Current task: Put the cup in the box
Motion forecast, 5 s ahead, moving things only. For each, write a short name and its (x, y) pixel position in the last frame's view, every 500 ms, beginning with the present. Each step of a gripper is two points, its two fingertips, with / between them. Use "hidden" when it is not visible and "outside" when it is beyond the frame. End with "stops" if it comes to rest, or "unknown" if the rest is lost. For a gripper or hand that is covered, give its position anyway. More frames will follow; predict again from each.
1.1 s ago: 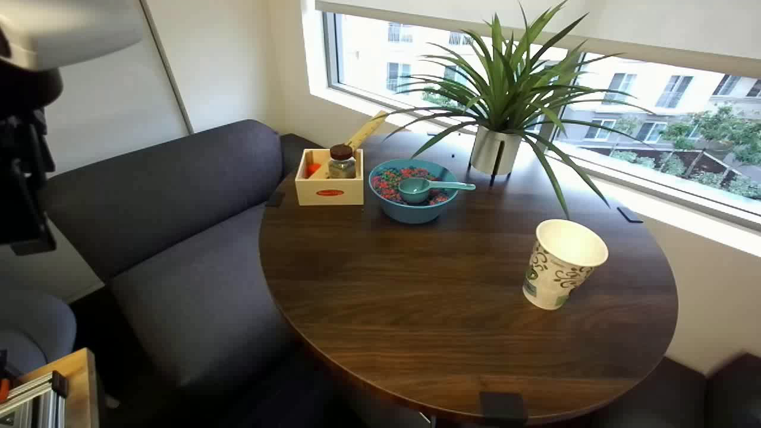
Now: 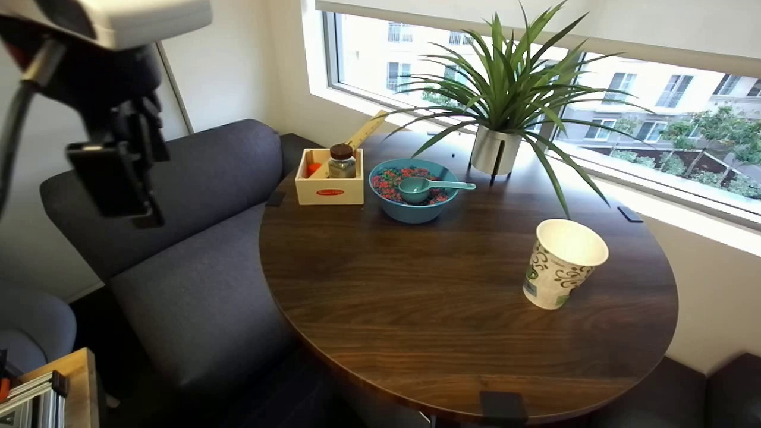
patterned paper cup: (562, 264) (562, 264) (562, 264) (562, 264) (562, 264) (562, 264) (563, 264) (555, 251) (512, 194) (468, 137) (372, 76)
gripper: (157, 227)/(164, 166) (345, 201)/(350, 158) (457, 195)/(440, 154) (471, 193)/(448, 151) (551, 196)/(513, 154) (555, 224)/(513, 185) (562, 229)/(517, 195) (549, 235)/(528, 221) (559, 227)/(557, 226) (509, 144)/(507, 143) (375, 47)/(372, 45)

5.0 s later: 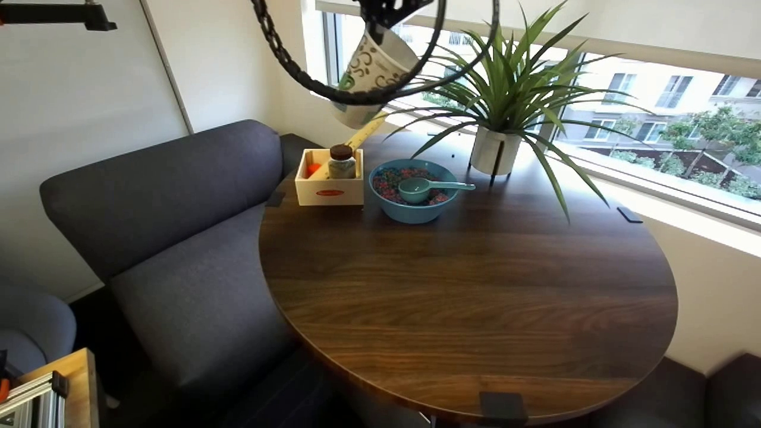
patterned paper cup: (372, 76) (333, 56) (293, 35) (273, 49) (284, 73) (297, 91) (308, 119) (310, 130) (315, 135) (312, 142) (309, 146)
gripper: (375, 47)/(372, 45) (371, 43)/(369, 42) outside (247, 21)/(244, 20) (265, 58)/(262, 58) (281, 68)/(279, 68) (291, 110)/(289, 111) (293, 112)/(291, 112) (297, 122)/(296, 123) (293, 133)/(291, 134) (290, 138)/(288, 138)

